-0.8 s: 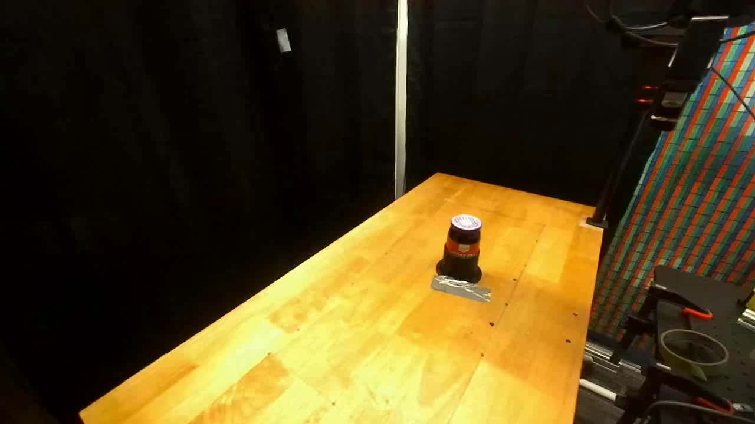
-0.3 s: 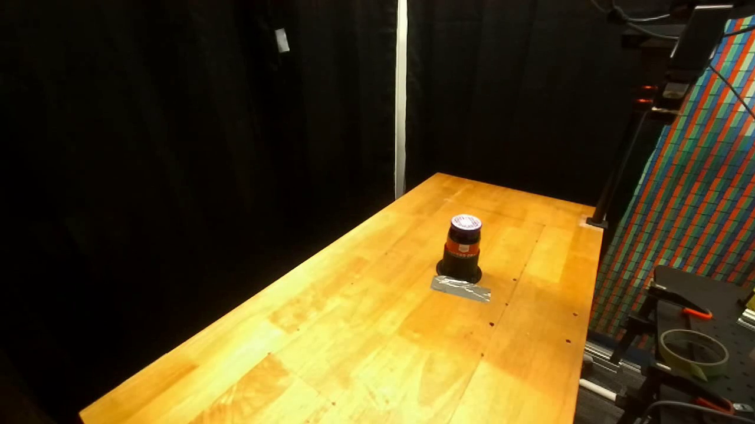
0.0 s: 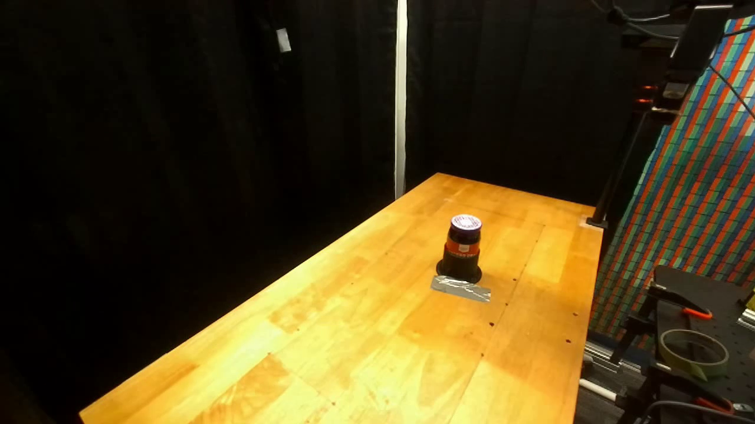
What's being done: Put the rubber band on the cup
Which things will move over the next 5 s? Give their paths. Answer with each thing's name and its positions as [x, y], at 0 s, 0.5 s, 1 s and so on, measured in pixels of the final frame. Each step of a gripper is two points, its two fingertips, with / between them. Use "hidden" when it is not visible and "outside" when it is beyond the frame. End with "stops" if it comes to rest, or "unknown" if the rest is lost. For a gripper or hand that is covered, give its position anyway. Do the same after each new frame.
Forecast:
thin tan rubber band: [664, 110] [637, 113] [526, 130] [464, 155] [453, 182] [452, 210] [455, 221] [463, 226] [470, 229] stops
gripper: [662, 125]/[662, 123] [648, 125]/[648, 126] [531, 130]/[518, 142] [472, 150]/[450, 161] [467, 183]/[445, 195] [467, 210]/[446, 225] [466, 223]/[444, 238] [478, 222]/[455, 238] [488, 223]/[465, 239] [495, 227]/[473, 243] [500, 239]/[485, 248]

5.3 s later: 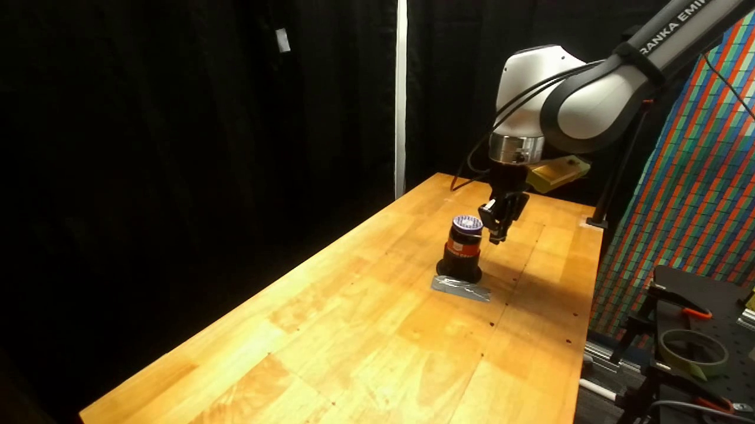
gripper: [503, 241]/[496, 245] [499, 234]/[496, 235] [504, 231]/[500, 232] [507, 232]/[504, 233] [501, 232]/[498, 234] [488, 248]/[485, 250] [477, 251]/[474, 253] [470, 238]/[467, 240] [474, 225]/[471, 226] [483, 235]/[472, 241] [489, 225]/[466, 239]

